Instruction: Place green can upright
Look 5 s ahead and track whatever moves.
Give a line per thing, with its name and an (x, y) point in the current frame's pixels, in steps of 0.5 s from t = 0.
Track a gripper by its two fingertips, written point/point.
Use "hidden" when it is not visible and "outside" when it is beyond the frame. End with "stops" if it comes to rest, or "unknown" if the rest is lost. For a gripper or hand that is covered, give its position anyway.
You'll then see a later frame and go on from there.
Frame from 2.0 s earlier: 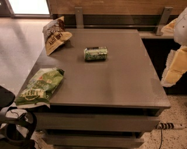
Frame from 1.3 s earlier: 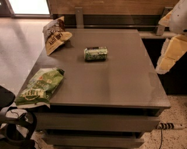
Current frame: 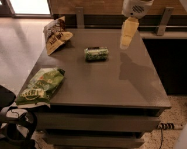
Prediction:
robot gripper: (123, 48)/(124, 26) (119, 51)/(119, 30) (114, 53)/(114, 34) (111, 55)/(111, 36) (110, 55)/(109, 37) (106, 55)/(104, 37) (101, 55)/(99, 36) (99, 59)/(97, 40) (97, 63)/(95, 43) (95, 66)/(94, 46) (94, 67)/(94, 48)

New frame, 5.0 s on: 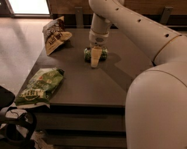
green can: (96, 54) (96, 55) (96, 55) (96, 55) (96, 55) (104, 48) (113, 42) (116, 38) (117, 35) (117, 31) (114, 31)
robot gripper: (94, 67)/(94, 48) (93, 63)/(94, 51) (93, 63)/(94, 52) (93, 63)/(94, 52) (93, 63)/(94, 52) (100, 55)/(101, 45) (107, 48)/(109, 38) (109, 43)/(111, 33) (110, 40)/(113, 29) (108, 36)/(112, 26) (105, 35)/(109, 25)

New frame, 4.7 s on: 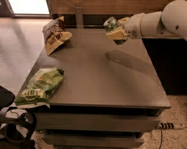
green can: (116, 31) (113, 30) (112, 31) (112, 32) (113, 34) (112, 34) (112, 36) (114, 39) (117, 44) (119, 46) (120, 47)
robot gripper: (107, 35)/(111, 25) (104, 34)/(108, 24) (103, 35)/(107, 25) (103, 35)/(108, 26) (104, 36)/(109, 28) (103, 36)/(108, 28) (104, 37)/(109, 29) (107, 40)/(112, 32) (110, 44)/(115, 37) (111, 46)/(117, 39) (113, 47)/(119, 40)

